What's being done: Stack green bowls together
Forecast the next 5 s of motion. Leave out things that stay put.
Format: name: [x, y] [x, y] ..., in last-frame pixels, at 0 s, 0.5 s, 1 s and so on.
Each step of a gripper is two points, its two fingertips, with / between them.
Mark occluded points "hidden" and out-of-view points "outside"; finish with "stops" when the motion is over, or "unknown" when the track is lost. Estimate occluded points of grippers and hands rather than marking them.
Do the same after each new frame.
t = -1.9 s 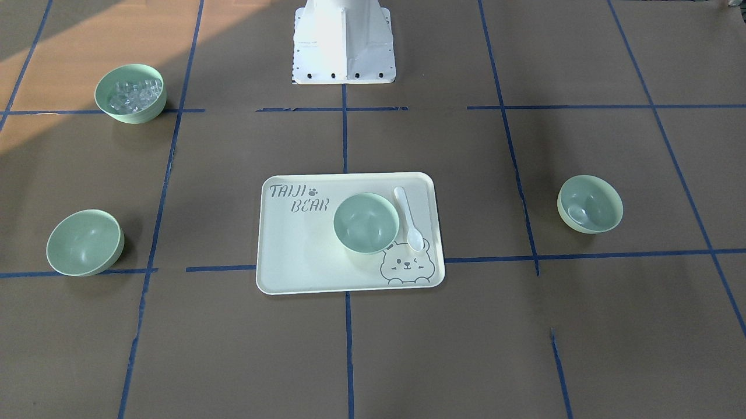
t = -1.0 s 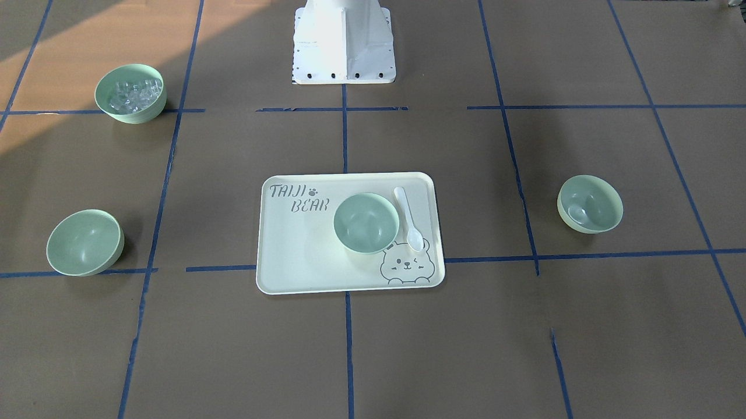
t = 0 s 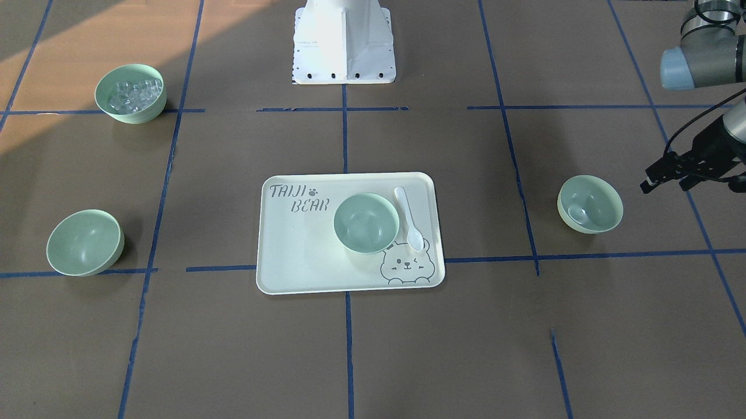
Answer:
empty green bowl: [590, 204] [590, 204] [590, 204] [589, 204] [588, 205] [577, 197] [565, 192] [556, 195] [498, 199] [431, 203] [397, 209]
robot's left gripper: [681, 189]/[644, 190] [642, 199]/[608, 202] [631, 202]/[600, 205] [619, 206]/[607, 207] [607, 199]/[606, 199] [600, 183]/[599, 183] [590, 188]/[588, 188] [566, 191]/[565, 191] [514, 189]/[512, 190] [459, 194]/[457, 195] [409, 204]/[408, 204]
robot's right gripper: outside outside outside outside outside outside [36, 245]/outside [66, 242]/[27, 243] [69, 244]/[52, 244] [66, 242]/[65, 243] [64, 241]/[63, 241]

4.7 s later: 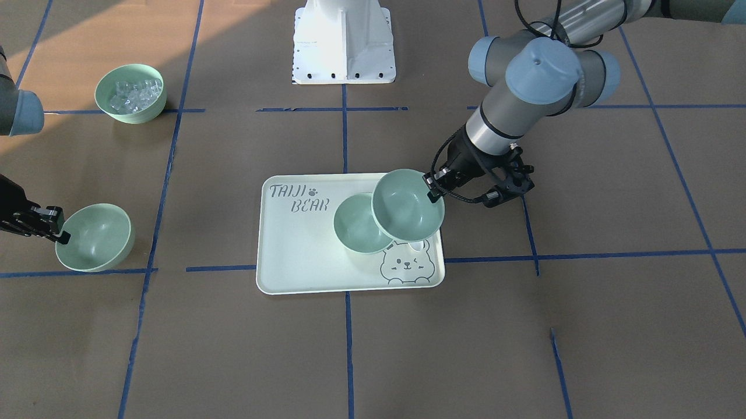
empty green bowl: [408, 205] [391, 210] [374, 216] [366, 219] stops
empty green bowl: [94, 237] [94, 237] [93, 237] [114, 241] [185, 239] [282, 223] [347, 209] [360, 208] [365, 213] stops
robot's left gripper: [437, 198]/[435, 199] [403, 203]/[401, 204] [396, 207]/[395, 207] [409, 210]/[389, 215] [463, 212]/[424, 220] [547, 213]/[503, 217] [624, 223]/[576, 224] [644, 223]/[595, 224] [645, 223]/[596, 225] [647, 222]/[598, 225] [672, 218]/[622, 218]
robot's right gripper: [68, 241]/[66, 241] [62, 242]/[61, 243] [63, 242]/[61, 242] [76, 245]/[74, 245] [156, 244]/[154, 244] [263, 228]/[261, 229] [317, 215]/[315, 216] [330, 217]/[328, 217] [338, 216]/[331, 217] [345, 219]/[303, 225] [245, 232]/[196, 239]

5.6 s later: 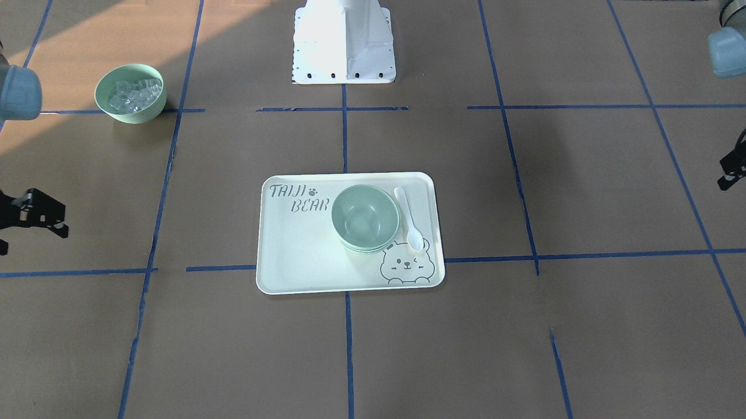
robot's left gripper: outside/[723, 187] outside outside outside outside outside outside stops
robot's right gripper: [65, 234]/[10, 249] outside outside outside outside stops

